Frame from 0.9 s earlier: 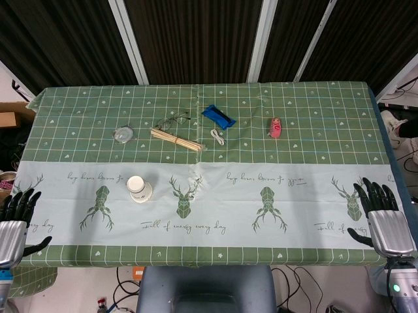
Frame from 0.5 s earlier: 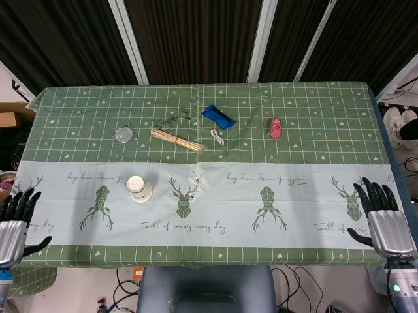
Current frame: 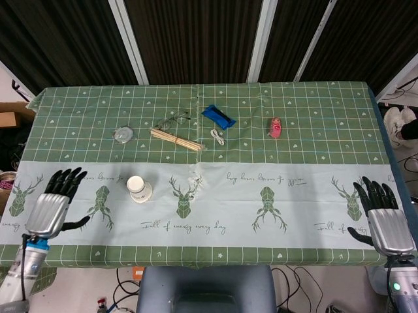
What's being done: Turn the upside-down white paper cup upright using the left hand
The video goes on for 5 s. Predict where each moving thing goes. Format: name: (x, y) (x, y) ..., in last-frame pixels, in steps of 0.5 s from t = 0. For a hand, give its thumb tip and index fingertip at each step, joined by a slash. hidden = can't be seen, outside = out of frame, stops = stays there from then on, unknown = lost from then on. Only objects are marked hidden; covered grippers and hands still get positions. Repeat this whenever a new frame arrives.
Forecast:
white paper cup: (139, 189) (139, 189) (139, 189) (138, 188) (137, 186) (139, 185) (151, 188) (150, 193) (144, 194) (144, 187) (145, 183)
left robot hand: (89, 217)/(86, 172) (134, 198)/(142, 155) (145, 197)/(157, 158) (140, 196)/(153, 158) (138, 194)/(150, 166) (140, 192)/(147, 170) (153, 196)/(153, 176) (152, 200)/(149, 182) (143, 205)/(144, 178) (134, 209)/(138, 173) (131, 211)/(141, 172)

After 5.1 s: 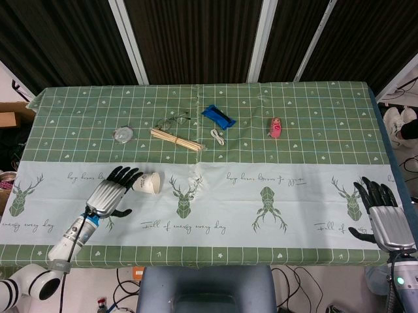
white paper cup: (145, 183) (145, 184) (145, 184) (145, 184) (145, 181) (145, 179) (153, 180) (156, 184) (150, 188) (146, 189) (142, 190)
left robot hand: (131, 211)/(143, 173) (143, 201)/(154, 164) (151, 196)/(160, 161) (151, 196)/(159, 161) (150, 192)/(157, 164) (150, 187)/(155, 164) (157, 187)/(159, 166) (160, 192)/(158, 173) (154, 196)/(152, 176) (152, 199)/(149, 176) (143, 202)/(139, 168)

